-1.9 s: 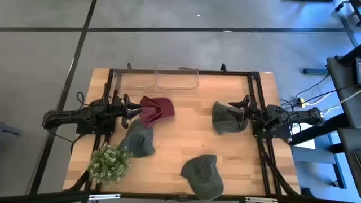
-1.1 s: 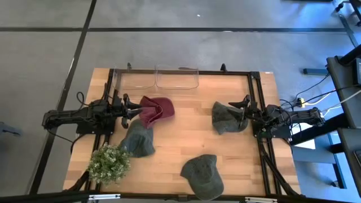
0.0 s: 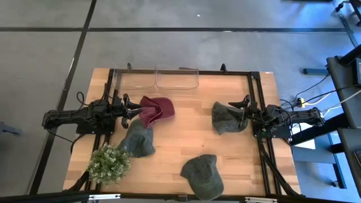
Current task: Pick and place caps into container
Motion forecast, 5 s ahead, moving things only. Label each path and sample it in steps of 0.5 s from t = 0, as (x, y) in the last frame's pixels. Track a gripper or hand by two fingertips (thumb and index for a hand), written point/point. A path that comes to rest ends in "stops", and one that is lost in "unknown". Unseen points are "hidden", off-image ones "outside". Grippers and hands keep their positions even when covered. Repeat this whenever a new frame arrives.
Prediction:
robot's right gripper: (227, 110)/(228, 104) (227, 109)/(228, 104) (227, 106)/(229, 102) (227, 111)/(227, 105) (235, 103)/(234, 95) (216, 115)/(214, 104) (217, 116)/(223, 108) (217, 121)/(218, 111) (214, 120)/(214, 114) (214, 118)/(214, 116) (214, 113)/(214, 111)

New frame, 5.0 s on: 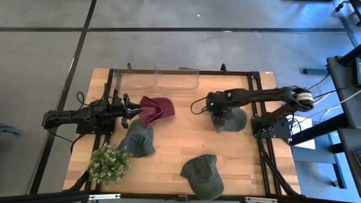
dark gray cap: (228, 119) (205, 86) (185, 70) (171, 75) (167, 76) stops
human hand: outside outside outside (197, 198)/(193, 193) (188, 195)/(187, 188) outside outside outside outside outside outside
robot's right gripper: (214, 113)/(214, 111) (205, 75)/(206, 73) (185, 60)/(185, 58) (172, 69)/(173, 67) (168, 70)/(169, 67) (166, 69)/(168, 60) (176, 94)/(177, 85) (192, 118)/(193, 109) (194, 145)/(196, 137) (195, 155)/(200, 149) (195, 161)/(204, 156)

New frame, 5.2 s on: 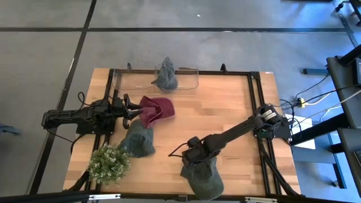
dark gray cap: (203, 176) (203, 176) (203, 176) (202, 175) (201, 123) (193, 68) (182, 67) (172, 72) stops
human hand: outside outside outside outside outside outside outside (202, 197)/(199, 191) (197, 197)/(195, 191) (195, 196)/(195, 189) (187, 194)/(191, 187)
robot's right gripper: (192, 161)/(200, 157) (196, 159)/(204, 155) (198, 163)/(206, 160) (201, 158)/(201, 158) (194, 117)/(195, 116) (197, 65)/(197, 64) (188, 58)/(188, 57) (180, 65)/(180, 64) (174, 68)/(174, 66) (173, 72)/(174, 68) (167, 61)/(169, 54)

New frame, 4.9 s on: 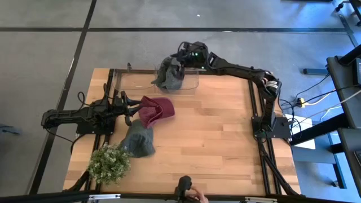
robot's left gripper: (143, 102)/(143, 106) (143, 102)/(143, 106) (143, 102)/(143, 106) (143, 102)/(143, 106) (143, 104)/(144, 107) (146, 115)/(146, 118) (152, 123)/(151, 127) (152, 120)/(152, 126) (150, 121)/(152, 128) (151, 122)/(154, 128) (160, 121)/(160, 121)
robot's right gripper: (168, 64)/(170, 56) (160, 79)/(160, 71) (166, 109)/(164, 101) (167, 121)/(165, 114) (168, 118)/(167, 114) (176, 116)/(176, 112) (193, 117)/(193, 113) (189, 113)/(189, 109) stops

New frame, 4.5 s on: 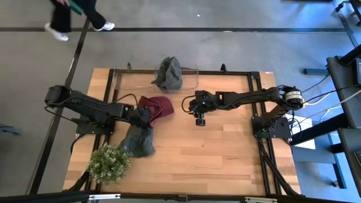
maroon cap: (155, 110) (157, 112) (160, 114) (163, 117) (165, 118) (166, 114) (166, 108) (167, 107) (168, 103) (168, 98) (168, 93)
robot's left gripper: (151, 122)/(154, 128) (160, 121)/(160, 121) (160, 120)/(160, 120) (162, 117)/(162, 117) (162, 117)/(162, 118) (164, 114)/(164, 115) (159, 93)/(158, 94) (150, 85)/(150, 86) (148, 87)/(146, 95) (146, 92)/(146, 101) (148, 97)/(147, 106)
robot's right gripper: (189, 113)/(189, 109) (188, 113)/(188, 109) (184, 113)/(184, 109) (184, 113)/(183, 109) (183, 113)/(183, 109) (182, 114)/(182, 114) (185, 113)/(185, 113) (186, 110)/(186, 110) (187, 104)/(187, 104) (188, 100)/(188, 100) (187, 98)/(187, 98)

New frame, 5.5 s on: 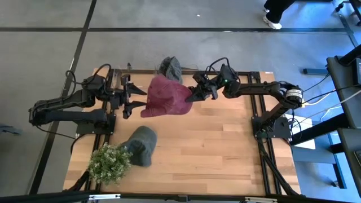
maroon cap: (167, 96) (168, 91) (168, 92) (166, 93) (164, 95) (163, 96) (162, 97) (161, 97) (160, 98) (158, 97) (154, 93)
robot's left gripper: (146, 94)/(147, 103) (146, 88)/(148, 96) (147, 91)/(150, 98) (146, 90)/(149, 97) (145, 90)/(148, 98) (143, 95)/(146, 103) (144, 98)/(146, 106) (144, 100)/(144, 102) (142, 99)/(142, 100) (142, 94)/(142, 95) (139, 89)/(139, 90)
robot's right gripper: (185, 101)/(185, 101) (187, 98)/(187, 98) (185, 98)/(185, 98) (185, 99)/(185, 99) (182, 104)/(182, 104) (181, 102)/(181, 102) (181, 102)/(181, 102) (180, 102)/(180, 102) (181, 103)/(180, 102) (185, 102)/(180, 99) (188, 85)/(184, 82)

